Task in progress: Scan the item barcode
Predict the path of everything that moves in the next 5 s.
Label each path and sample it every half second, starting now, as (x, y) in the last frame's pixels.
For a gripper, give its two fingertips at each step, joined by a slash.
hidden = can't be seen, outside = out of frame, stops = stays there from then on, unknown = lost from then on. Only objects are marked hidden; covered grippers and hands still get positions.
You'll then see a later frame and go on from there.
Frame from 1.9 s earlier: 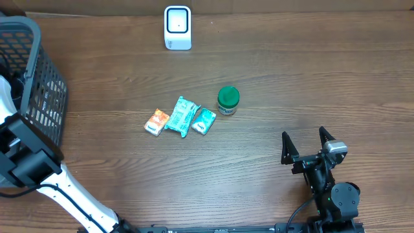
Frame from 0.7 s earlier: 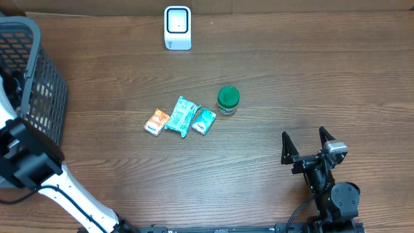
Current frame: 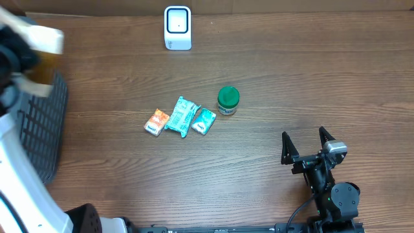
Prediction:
brown and cream snack bag: (36, 60) (87, 85) (131, 107) (152, 112) (164, 115) stops
orange tissue pack: (157, 122) (157, 122) (160, 123) (176, 126) (185, 127) stops
teal wipes packet: (182, 116) (182, 116) (185, 117) (198, 119) (206, 120) stops
small teal tissue pack: (204, 121) (204, 121) (206, 122) (218, 124) (226, 126) stops
robot's left gripper: (20, 46)/(20, 46) (131, 85)/(131, 85) (135, 112)/(135, 112) (169, 120)/(169, 120) (152, 111)/(175, 124) (148, 73)/(180, 87) (147, 68)/(184, 74) (151, 78)/(187, 81) (152, 72)/(188, 78) (146, 58)/(182, 68) (125, 57)/(163, 65)
robot's right gripper: (286, 134)/(319, 128) (286, 134)/(319, 128) (286, 134)/(319, 128) (286, 134)/(319, 128) (286, 134)/(319, 128) (286, 134)/(319, 128) (286, 134)/(319, 128) (287, 133)/(319, 128) (286, 135)/(319, 129) (296, 122)/(332, 117) (285, 100)/(320, 98)

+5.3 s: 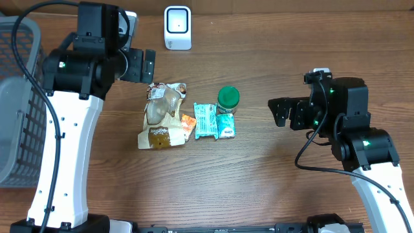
robot's left gripper: (109, 58)/(148, 63) (106, 56)/(146, 62) (87, 55)/(126, 61) (98, 72)/(134, 77) stops
robot's right gripper: (271, 103)/(302, 100) (265, 93)/(294, 93) (251, 76)/(283, 73) (219, 79)/(248, 68) (222, 87)/(250, 79) (227, 93)/(253, 89) (218, 81)/(247, 78) (216, 96)/(244, 93) (219, 95)/(241, 93) (222, 97)/(239, 91) (228, 105)/(234, 89)

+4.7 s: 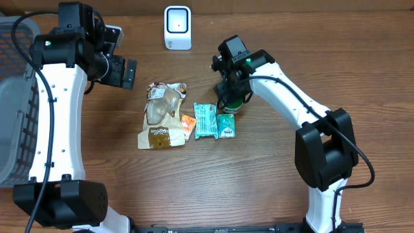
jar with green lid: (233, 100) (234, 100) (235, 99) (236, 99) (235, 99) (235, 98) (239, 95) (239, 95) (239, 98) (210, 73) (211, 57)
robot's right gripper: (223, 100)/(238, 90) (228, 105)/(233, 86) (218, 96)/(237, 74) (227, 104)/(246, 85) (228, 101)/(242, 87) (229, 99)/(242, 90) (231, 90)/(250, 86) (231, 94)/(250, 88) (232, 96)/(248, 89) (205, 71)/(217, 69) (218, 47)/(225, 50)

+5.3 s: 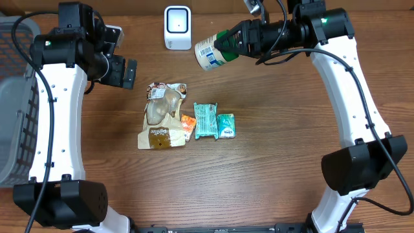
jar with green lid: (216, 51) (208, 44) (195, 27) (181, 10) hidden hidden hidden (303, 82) (304, 85) (306, 91) (308, 96)
robot's right gripper: (219, 47)/(227, 49) (200, 37)/(218, 31) (183, 15)/(196, 1) (180, 16)/(189, 1) (182, 21)/(189, 6) (183, 27)/(191, 12) (213, 26)/(232, 15) (283, 68)/(302, 71) (296, 82)/(312, 87) (297, 89)/(314, 93) (305, 92)/(322, 97)

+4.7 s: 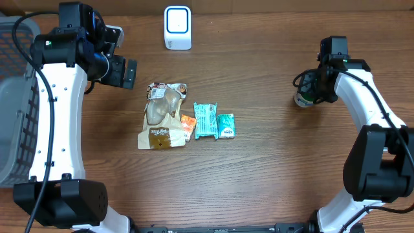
small teal tissue pack: (226, 126) (226, 126) (226, 126) (226, 126) (226, 126) (226, 126) (226, 126) (226, 127) (233, 116) (239, 109) (239, 111)
robot's right gripper: (303, 89)/(320, 94) (305, 93)/(324, 98) (303, 89)/(330, 96) (273, 73)/(301, 84) (242, 107)/(263, 114) (230, 123)/(243, 128) (226, 128)/(238, 132) (226, 135)/(232, 137) (237, 122)/(238, 122) (239, 115)/(247, 117) (243, 116)/(255, 118)

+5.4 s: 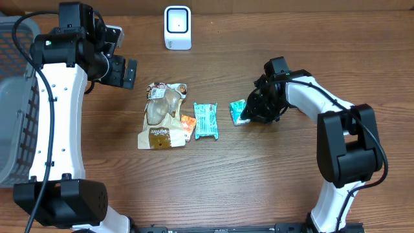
small teal tissue pack: (240, 113) (232, 98) (219, 69) (217, 56) (213, 68) (218, 62) hidden hidden (179, 19) (179, 17) hidden
robot's right gripper: (244, 118)/(251, 120) (242, 116)/(242, 116) (223, 75)/(223, 75) (223, 65)/(223, 65) (214, 77)/(214, 77) (228, 82)/(229, 82) (205, 7)/(205, 7) (191, 12)/(191, 12) (184, 18)/(184, 18) (188, 17)/(188, 17) outside

